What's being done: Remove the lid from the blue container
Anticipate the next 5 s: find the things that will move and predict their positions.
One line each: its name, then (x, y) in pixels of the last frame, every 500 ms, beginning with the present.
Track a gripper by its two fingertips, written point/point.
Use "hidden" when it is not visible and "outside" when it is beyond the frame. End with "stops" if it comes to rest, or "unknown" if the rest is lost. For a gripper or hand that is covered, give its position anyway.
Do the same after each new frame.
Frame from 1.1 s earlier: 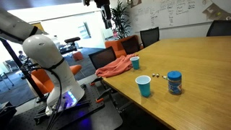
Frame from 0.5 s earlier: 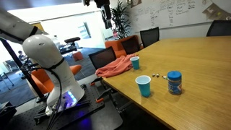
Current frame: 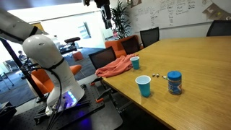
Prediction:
gripper: (111, 28)/(108, 29) (124, 27)/(120, 28) (147, 34)/(141, 34) (162, 49)/(156, 47) (166, 61)/(161, 57) (166, 62)/(161, 58) (172, 70)/(167, 63) (176, 76)/(171, 69) (177, 78)/(172, 71) (177, 79)/(172, 72) (177, 79)/(173, 73)

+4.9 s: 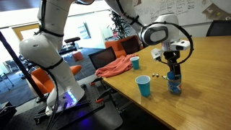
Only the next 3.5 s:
blue jar lid: (174, 75) (176, 68) (181, 62) (190, 76) (201, 93) (205, 106) (205, 108) (205, 108)
gripper: (177, 79)/(173, 73) (179, 73)/(175, 67) (183, 64)/(179, 58) (197, 74)/(195, 65) (205, 100)/(206, 89) (204, 112)/(206, 102) (212, 106)/(215, 94) (213, 79)/(213, 67)

